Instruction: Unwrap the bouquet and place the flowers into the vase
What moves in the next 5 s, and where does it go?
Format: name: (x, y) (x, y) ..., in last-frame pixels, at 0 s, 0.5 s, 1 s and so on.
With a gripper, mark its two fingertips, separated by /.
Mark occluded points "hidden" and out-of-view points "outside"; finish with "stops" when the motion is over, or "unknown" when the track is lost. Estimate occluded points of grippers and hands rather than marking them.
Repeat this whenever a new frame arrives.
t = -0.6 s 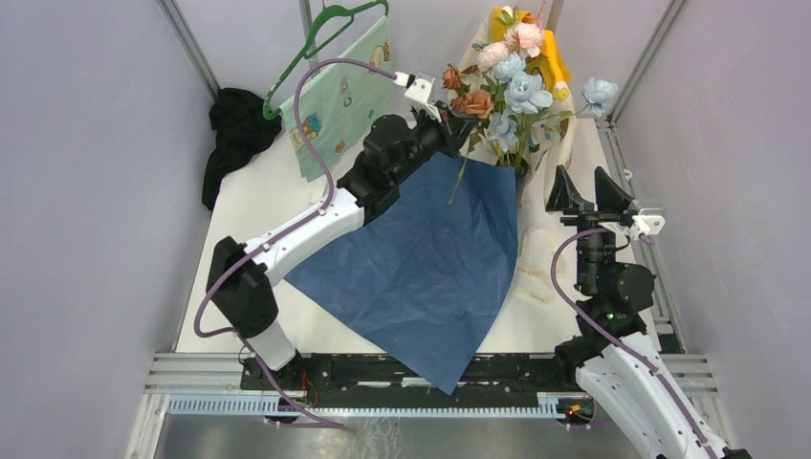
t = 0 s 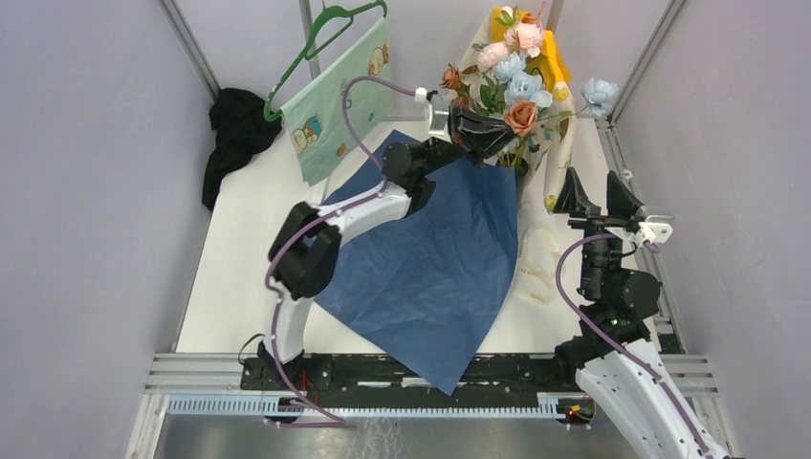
orange rose with stem: (520, 132) (521, 126) (522, 125) (523, 136) (524, 147) (536, 156) stops
robot's left gripper: (526, 123)/(526, 123) (526, 111)/(526, 111) (532, 118)/(532, 118) (530, 130)/(530, 130) (523, 144)/(523, 144) (516, 145)/(522, 155) (504, 137)/(517, 154) (468, 124)/(488, 144) (375, 122)/(406, 128) (341, 132)/(376, 133) (336, 139)/(373, 140)
robot's right gripper: (570, 166)/(608, 169) (571, 166)/(609, 169) (570, 166)/(609, 169) (569, 166)/(607, 169) (564, 166)/(603, 168) (561, 165)/(602, 168) (556, 166)/(601, 168) (534, 157)/(577, 157) (467, 175)/(498, 162) (391, 220)/(422, 194) (420, 229)/(448, 204)

